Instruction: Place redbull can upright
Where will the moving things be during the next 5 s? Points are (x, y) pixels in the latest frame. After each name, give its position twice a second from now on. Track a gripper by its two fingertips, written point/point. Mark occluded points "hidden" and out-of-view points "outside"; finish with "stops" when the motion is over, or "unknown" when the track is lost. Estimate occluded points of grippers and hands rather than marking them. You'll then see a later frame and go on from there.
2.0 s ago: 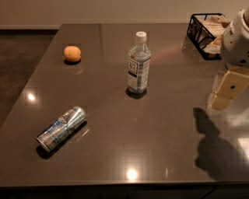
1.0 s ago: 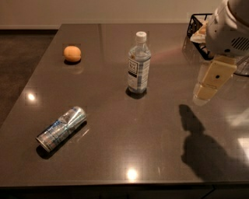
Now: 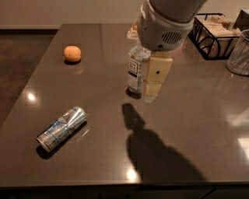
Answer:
silver and blue Red Bull can: (61, 129) (61, 129) (61, 129) (61, 129) (61, 129) (61, 129) (61, 129) (61, 129) (61, 129) (61, 128) (66, 126)
robot gripper: (129, 36)/(148, 100) (103, 48)/(128, 110) (84, 64)/(111, 121) (69, 76)/(99, 130) (60, 81)/(92, 134) (53, 87)/(86, 139) (44, 96)/(78, 143) (38, 101)/(71, 149) (31, 109)/(65, 154) (33, 122)/(54, 154) (42, 130)/(54, 151)

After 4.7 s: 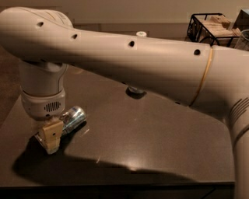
silver and blue Red Bull can: (61, 127) (68, 125) (70, 120) (68, 113) (66, 107) (68, 102) (73, 100) (77, 97) (80, 96) (83, 95) (87, 96)
robot gripper: (38, 131)/(51, 152) (45, 129)/(55, 150) (44, 121)/(54, 144) (40, 109)/(49, 135) (38, 96)/(45, 126) (44, 88)/(47, 117) (53, 83)/(51, 111) (63, 78)/(57, 104) (69, 75)/(60, 99) (74, 74)/(63, 96) (81, 74)/(69, 95)

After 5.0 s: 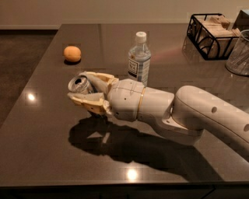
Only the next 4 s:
silver and blue Red Bull can: (87, 96) (86, 95) (85, 93) (84, 93) (86, 95) (89, 100) (91, 102) (92, 103) (92, 105)
robot gripper: (81, 74)/(69, 95) (81, 72)/(68, 92) (81, 70)/(67, 89) (82, 69)/(67, 87) (84, 70)/(68, 87) (87, 76)/(72, 92) (90, 78)/(74, 93) (92, 79)/(75, 95) (94, 77)/(71, 99)

